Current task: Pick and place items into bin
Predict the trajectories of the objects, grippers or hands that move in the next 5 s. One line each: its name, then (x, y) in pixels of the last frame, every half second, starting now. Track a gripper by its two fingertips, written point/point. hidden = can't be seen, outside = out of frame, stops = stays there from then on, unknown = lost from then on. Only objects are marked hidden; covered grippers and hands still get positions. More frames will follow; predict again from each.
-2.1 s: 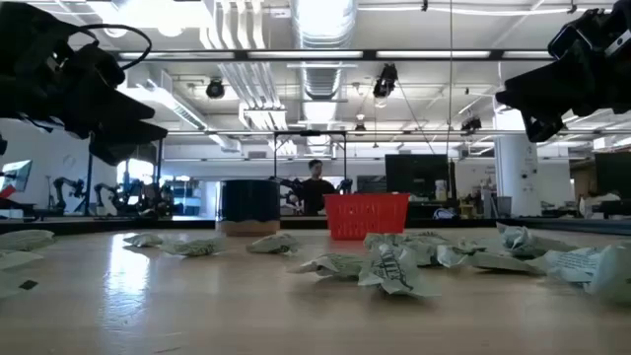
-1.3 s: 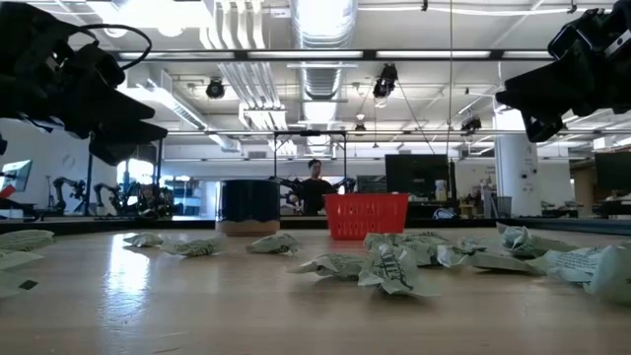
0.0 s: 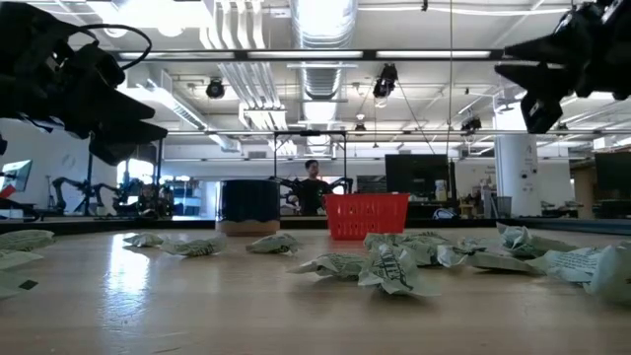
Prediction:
small pale green packet: (144, 240) (144, 240) (144, 240) (144, 240) (144, 240) (144, 240) (144, 240) (143, 239) (141, 239) (249, 161) (342, 148)
robot's left gripper: (162, 147)/(152, 131) (177, 58)/(167, 36) (175, 44)/(163, 19) outside (205, 92)/(190, 81) (171, 150)/(157, 148) (166, 212)/(147, 215) (157, 228)/(134, 233) (148, 242)/(138, 246) (252, 168)/(252, 168) (350, 144)/(350, 145)
robot's right gripper: (502, 52)/(495, 66) (499, 25)/(493, 37) (513, 24)/(503, 35) outside (475, 28)/(465, 39) (474, 73)/(465, 82) (477, 74)/(468, 83) (479, 79)/(470, 87) (479, 79)/(470, 88) (480, 85)/(471, 93) (482, 92)/(472, 99)

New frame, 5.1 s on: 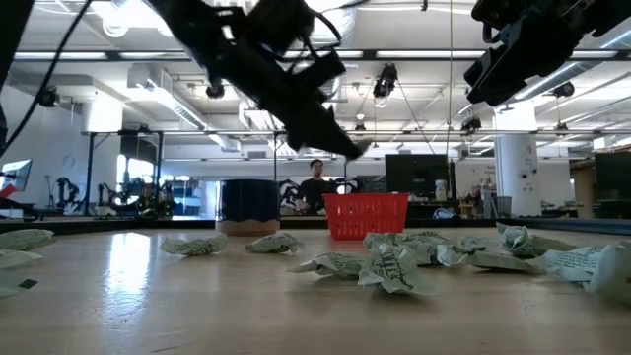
small pale green packet: (359, 150) (362, 163) hidden hidden hidden hidden hidden hidden hidden hidden hidden
small pale green packet: (519, 240) (519, 240) (519, 240) (509, 231) (486, 210) (450, 177) (391, 138) (374, 155) hidden hidden hidden
robot's left gripper: (358, 156)/(358, 156) (357, 161)/(358, 165) (329, 143)/(327, 149) (289, 120)/(283, 120) (254, 132)/(249, 129) (238, 133)/(230, 130) (226, 131)/(214, 127) (215, 143)/(202, 139) (205, 163)/(189, 161) (211, 226)/(194, 229) (205, 249)/(190, 253)
robot's right gripper: (482, 91)/(472, 99) (484, 96)/(475, 104) (508, 168)/(495, 172) (528, 226)/(512, 226) (513, 229)/(508, 228) (451, 162)/(451, 162) (384, 136)/(384, 136) (375, 158)/(375, 158) (374, 156)/(373, 154) (394, 163)/(389, 161) (406, 165)/(401, 164)

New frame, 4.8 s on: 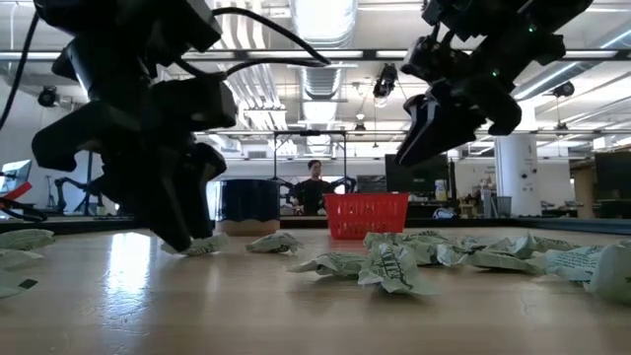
small pale green packet: (194, 246) (203, 243) (298, 135) (330, 126) hidden hidden hidden hidden hidden hidden hidden
small pale green packet: (480, 246) (480, 246) (480, 246) (480, 246) (480, 246) (480, 246) (482, 246) (476, 227) (455, 181) (395, 151) (376, 158)
robot's left gripper: (206, 246)/(187, 251) (205, 247)/(204, 247) (302, 136)/(302, 136) (334, 132)/(334, 132) (362, 161)/(364, 166) (325, 146)/(324, 151) (304, 126)/(299, 128) (284, 141)/(279, 143) (255, 140)/(247, 139) (229, 148)/(217, 146) (219, 154)/(206, 152)
robot's right gripper: (404, 164)/(398, 163) (411, 169)/(407, 169) (425, 175)/(420, 175) (442, 172)/(436, 172) (450, 175)/(444, 175) (470, 195)/(460, 196) (483, 244)/(469, 241) (477, 242)/(476, 241) (447, 181)/(446, 181) (379, 139)/(379, 139) (372, 160)/(372, 159)

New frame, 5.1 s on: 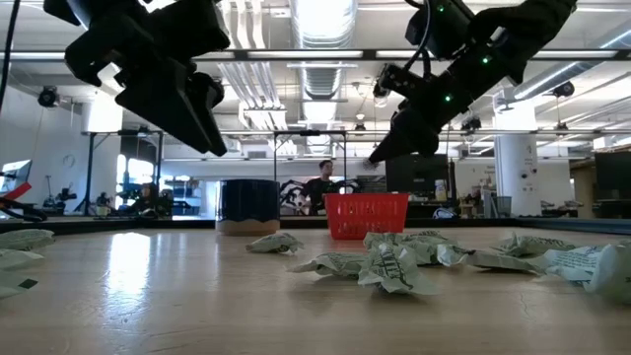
small pale green packet: (274, 244) (274, 244) (274, 244) (277, 243) (280, 243) (326, 170) (353, 134) hidden hidden hidden hidden
small pale green packet: (544, 247) (544, 247) (544, 247) (544, 247) (544, 247) (544, 247) (544, 247) (544, 247) (544, 247) (544, 247) (526, 236)
robot's left gripper: (224, 151)/(211, 148) (259, 145)/(247, 143) (275, 218)/(262, 228) (277, 237)/(263, 247) (274, 243)/(271, 246) (324, 170)/(324, 170) (345, 139)/(345, 139) (347, 138)/(349, 142) (343, 143)/(346, 150) (336, 122)/(337, 126) (309, 71)/(305, 67)
robot's right gripper: (371, 160)/(372, 158) (368, 145)/(368, 143) (406, 132)/(400, 133) (419, 125)/(413, 127) (423, 130)/(417, 132) (432, 139)/(426, 141) (481, 161)/(474, 163) (494, 159)/(488, 162) (546, 167)/(535, 171) (525, 192)/(506, 193) (537, 247)/(515, 242)

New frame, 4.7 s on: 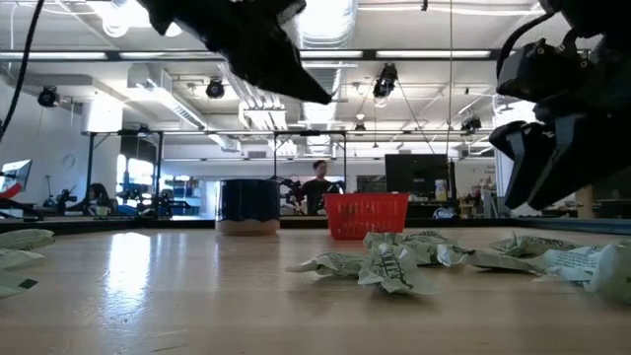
small pale green packet: (544, 247) (514, 228) (484, 210) (449, 192) (407, 173) (365, 155) hidden hidden hidden hidden hidden
small pale green packet: (512, 245) (505, 235) (499, 226) (493, 224) (489, 232) (484, 240) stops
small pale green packet: (24, 240) (24, 240) (24, 240) (24, 240) (24, 240) (24, 240) (24, 240) (24, 240) (24, 240) (24, 240) (37, 230)
robot's left gripper: (328, 99)/(327, 99) (297, 63)/(293, 57) (275, 92)/(269, 86) (234, 116)/(220, 109) (215, 129)/(198, 123) (208, 133)/(191, 126) (193, 148)/(175, 143) (83, 193)/(68, 192) (45, 208)/(27, 207) (36, 235)/(17, 238) (34, 242)/(23, 244)
robot's right gripper: (530, 205)/(510, 205) (533, 250)/(512, 244) (518, 240)/(517, 239) (443, 178)/(443, 178) (402, 144)/(402, 144) (374, 156)/(375, 156) (371, 159)/(373, 155) (388, 161)/(387, 156) (401, 170)/(399, 165) stops

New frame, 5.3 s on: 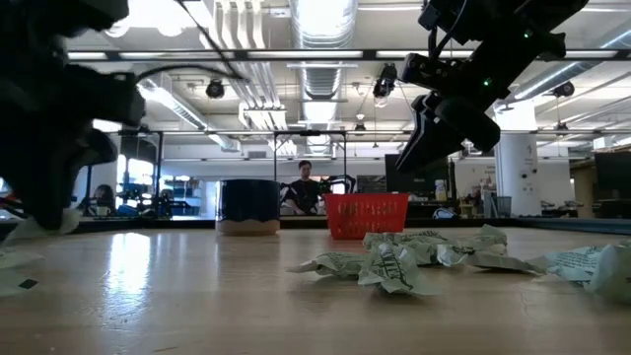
small pale green packet: (484, 240) (484, 240) (484, 240) (484, 240) (484, 240) (484, 240) (482, 240) (451, 210) (412, 173) (374, 135) (363, 172)
small pale green packet: (45, 225) (269, 104) (346, 134) hidden hidden hidden hidden hidden hidden hidden hidden
robot's left gripper: (63, 222)/(62, 222) (284, 96)/(283, 96) (353, 134)/(353, 134) (369, 163)/(370, 165) (352, 156)/(355, 161) (288, 137)/(284, 138) (248, 124)/(241, 121) (231, 125)/(222, 121) (219, 132)/(208, 128) (203, 139)/(190, 134) (180, 149)/(164, 143)
robot's right gripper: (401, 170)/(400, 167) (414, 170)/(412, 168) (484, 163)/(480, 162) (513, 159)/(507, 160) (496, 185)/(485, 182) (482, 223)/(469, 218) (491, 242)/(470, 236) (490, 241)/(483, 239) (470, 204)/(470, 204) (378, 139)/(378, 139) (367, 174)/(367, 174)

